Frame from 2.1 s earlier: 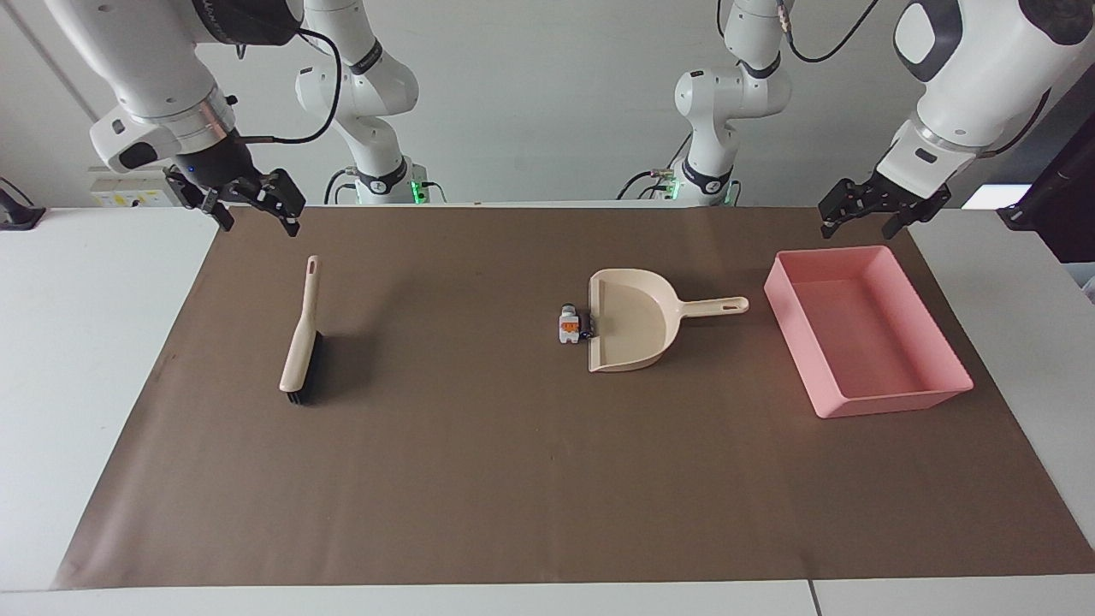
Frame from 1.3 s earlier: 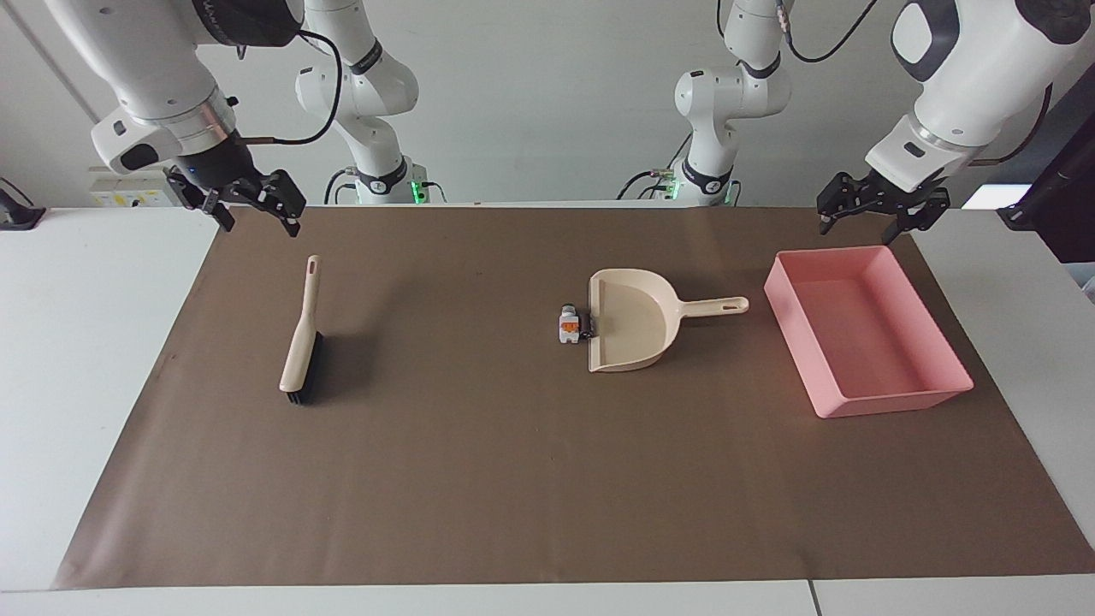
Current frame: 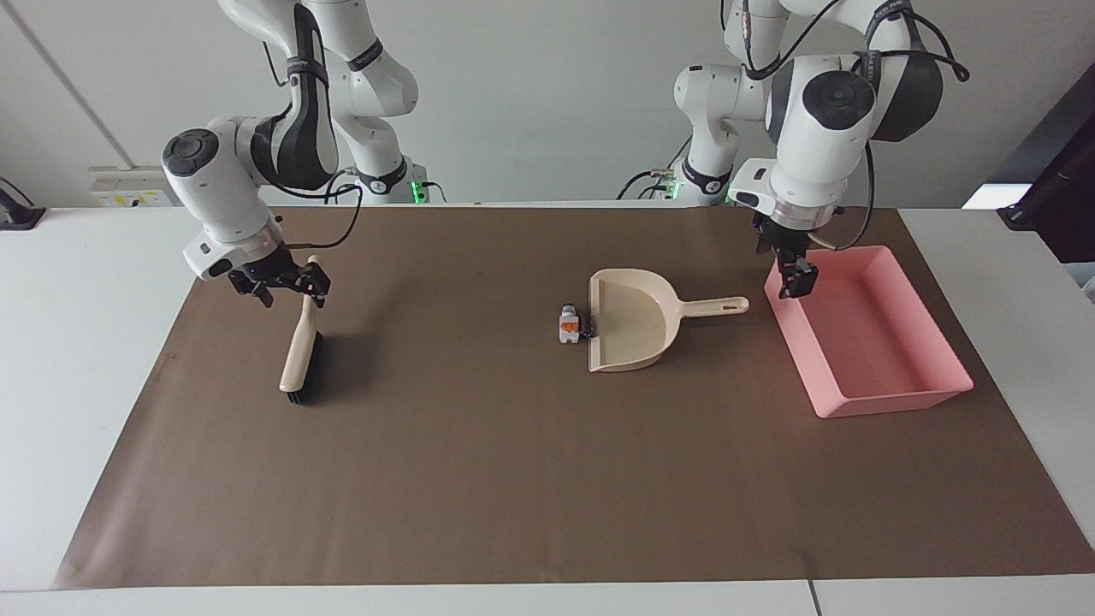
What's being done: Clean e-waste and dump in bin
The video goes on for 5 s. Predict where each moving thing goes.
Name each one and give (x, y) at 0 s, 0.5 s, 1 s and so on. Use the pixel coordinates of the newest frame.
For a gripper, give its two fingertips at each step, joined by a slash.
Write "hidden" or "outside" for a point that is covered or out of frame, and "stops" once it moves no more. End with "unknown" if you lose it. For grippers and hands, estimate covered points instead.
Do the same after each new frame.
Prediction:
beige hand brush: (303, 342) (303, 342) (303, 342) (306, 340) (321, 330) (399, 319) (484, 310) (536, 310) (594, 301) (635, 286) (621, 267)
beige dustpan: (642, 318) (642, 318) (642, 318) (642, 318) (642, 317) (653, 318) (665, 320) stops
small white and orange electronic part: (568, 323) (568, 323) (568, 323) (568, 323) (568, 323) (568, 323) (568, 323) (575, 323) (614, 316) hidden (642, 317)
small black electronic part: (589, 325) (589, 325) (589, 325) (589, 325) (589, 325) (589, 325) (594, 327) (597, 326) (630, 322) (673, 318) (665, 321)
robot's left gripper: (767, 251)/(790, 292) (723, 281)/(734, 318) (703, 293)/(712, 327) (694, 294)/(702, 325) (695, 303)/(698, 316) (707, 302)/(710, 315) (721, 303)/(725, 316) stops
robot's right gripper: (271, 304)/(319, 305) (280, 306)/(325, 306) (288, 304)/(329, 304) (309, 307)/(321, 307) (323, 290)/(336, 290) (399, 277)/(412, 277) (483, 272)/(495, 272) (527, 274)/(539, 273) (589, 272)/(600, 271) (635, 252)/(646, 249) (627, 232)/(639, 230)

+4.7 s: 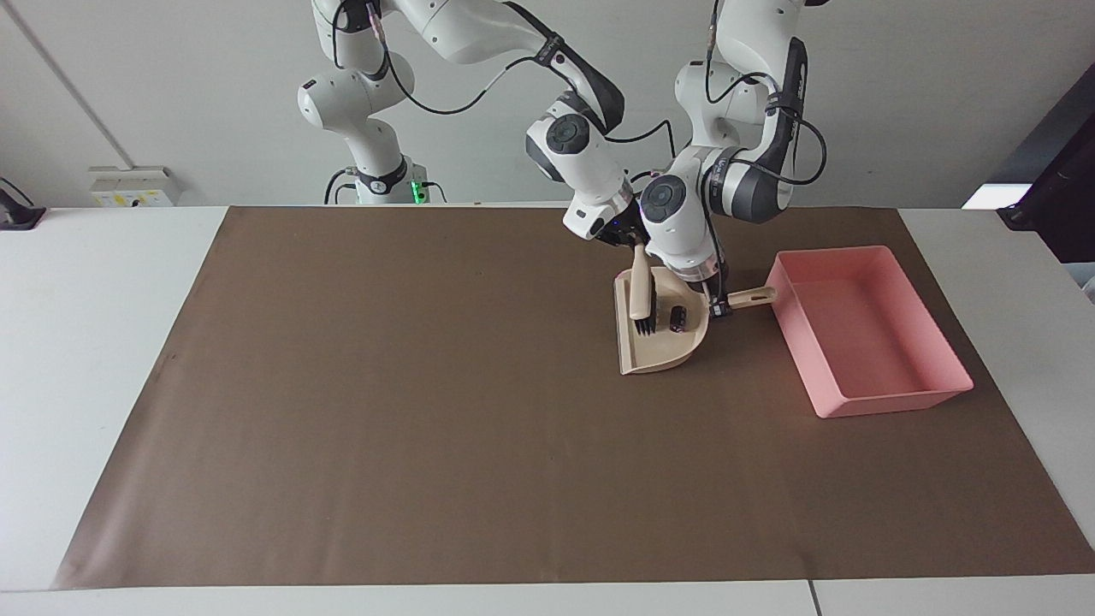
beige hand brush: (642, 284) (601, 256) (456, 277) (326, 309) (296, 332) (281, 345) stops
beige dustpan: (671, 317) (665, 323) (670, 320) (756, 303) (856, 298) (926, 301) (945, 307) (957, 292) (952, 276) (871, 277) (758, 291)
small white and orange electronic part: hidden (641, 316) (647, 313) (730, 296) (831, 290) (891, 294) (854, 313) (819, 320) (819, 320) hidden (819, 320)
small black electronic part: (678, 318) (657, 323) (670, 324) (776, 315) (881, 306) (927, 306) (869, 333) (833, 347) stops
robot's left gripper: (724, 300)/(727, 314) (717, 310)/(720, 323) (724, 310)/(728, 324) (821, 292)/(828, 308) (937, 278)/(947, 294) (1027, 260)/(1038, 276) (1019, 266)/(1029, 282) (1031, 228)/(1042, 245) (1046, 201)/(1058, 219) (953, 230)/(962, 247) (819, 261)/(825, 276)
robot's right gripper: (638, 250)/(649, 247) (595, 220)/(608, 218) (464, 237)/(477, 239) (327, 265)/(341, 265) (286, 298)/(299, 297) (285, 309)/(297, 308) (268, 310)/(301, 308) (215, 309)/(273, 309) (221, 253)/(278, 266) (197, 214)/(255, 229) (201, 217)/(260, 230)

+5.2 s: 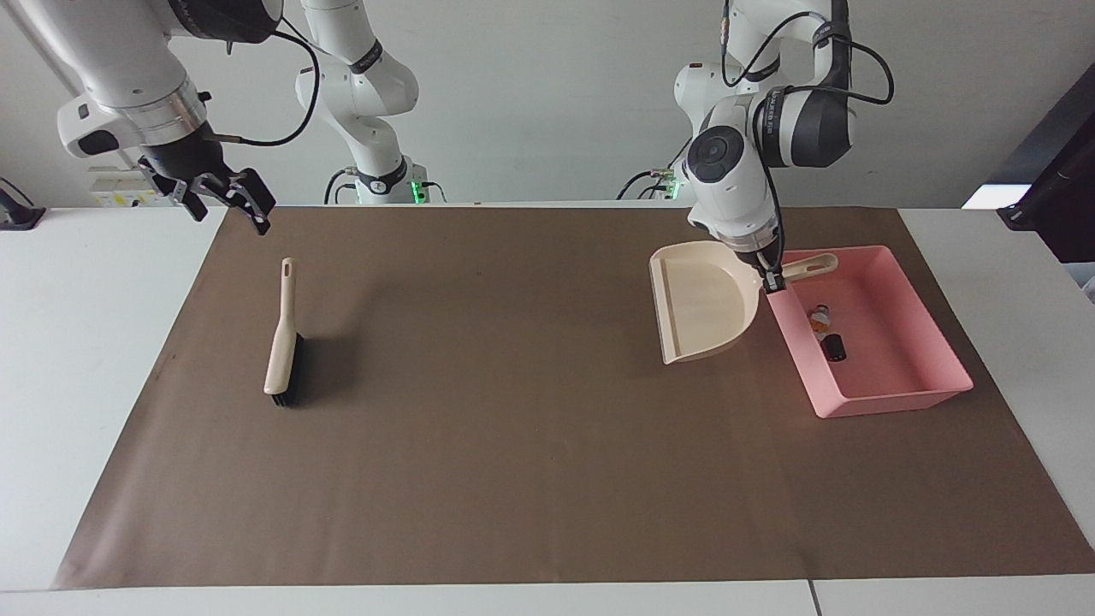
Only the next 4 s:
beige dustpan: (714, 298) (663, 310) (648, 318) stops
robot's left gripper: (776, 273)/(780, 288) (719, 297)/(721, 311) (702, 309)/(703, 322) (707, 291)/(718, 324) (755, 280)/(791, 310) (811, 278)/(865, 293) (843, 261)/(900, 262) (838, 231)/(893, 228) (840, 221)/(895, 219)
robot's right gripper: (202, 217)/(261, 230) (204, 216)/(262, 229) (215, 222)/(274, 232) (233, 223)/(291, 233) (232, 221)/(291, 231) stops

